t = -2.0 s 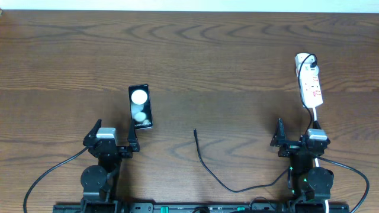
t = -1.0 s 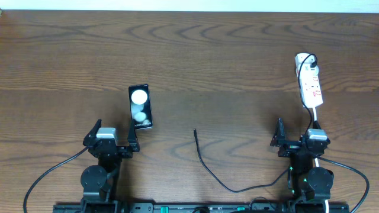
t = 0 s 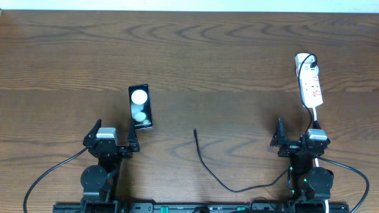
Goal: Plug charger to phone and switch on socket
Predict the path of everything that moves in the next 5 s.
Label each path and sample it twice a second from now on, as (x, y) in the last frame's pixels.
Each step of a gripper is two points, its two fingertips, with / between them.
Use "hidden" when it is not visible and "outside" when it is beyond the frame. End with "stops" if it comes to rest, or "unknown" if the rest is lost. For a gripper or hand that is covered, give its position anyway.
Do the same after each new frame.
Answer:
robot's left gripper: (102, 121)/(132, 122) (102, 121)/(132, 122) (102, 121)/(132, 122) (102, 121)/(132, 122) (94, 116)/(127, 117) (95, 100)/(128, 100) (119, 99)/(132, 99) (121, 100)/(148, 98) (128, 106)/(154, 105) (128, 100)/(154, 99) (127, 105)/(152, 103)

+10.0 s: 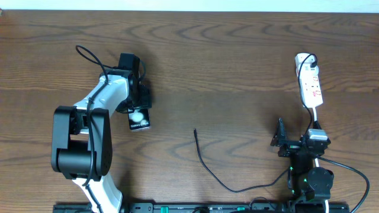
black smartphone: (138, 108) (138, 108) (138, 106) (138, 102) (137, 98) (139, 98) stops
robot's left gripper: (130, 107)/(147, 105) (130, 107)/(147, 105) (130, 101)/(147, 98) (129, 96)/(147, 94) (129, 96)/(147, 94) (129, 95)/(147, 93) (139, 103)/(139, 103) (133, 103)/(146, 102) (127, 103)/(151, 100) stops

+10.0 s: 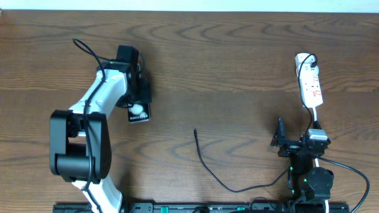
black smartphone: (137, 99) (139, 104) (139, 104) (140, 104) (140, 104) (140, 104) (140, 104) stops
robot's left gripper: (130, 102)/(147, 100) (131, 106)/(148, 104) (130, 105)/(148, 104) (127, 106)/(151, 103) (127, 106)/(151, 103) (127, 106)/(151, 103) (126, 111)/(150, 109) (126, 113)/(150, 112) (127, 108)/(151, 109) stops

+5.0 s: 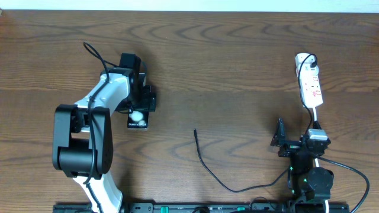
black smartphone: (139, 107) (139, 107) (139, 107) (138, 107) (138, 107) (138, 108) (138, 105) (147, 95) (172, 85) (189, 67) (191, 61)
robot's left gripper: (128, 108)/(152, 108) (127, 106)/(151, 107) (128, 106)/(150, 107) (130, 106)/(148, 107) (131, 106)/(148, 107) (131, 106)/(148, 107) (130, 108)/(147, 109) (131, 97)/(149, 98) (162, 92)/(176, 88) (187, 68)/(192, 55) (189, 66)/(191, 45)

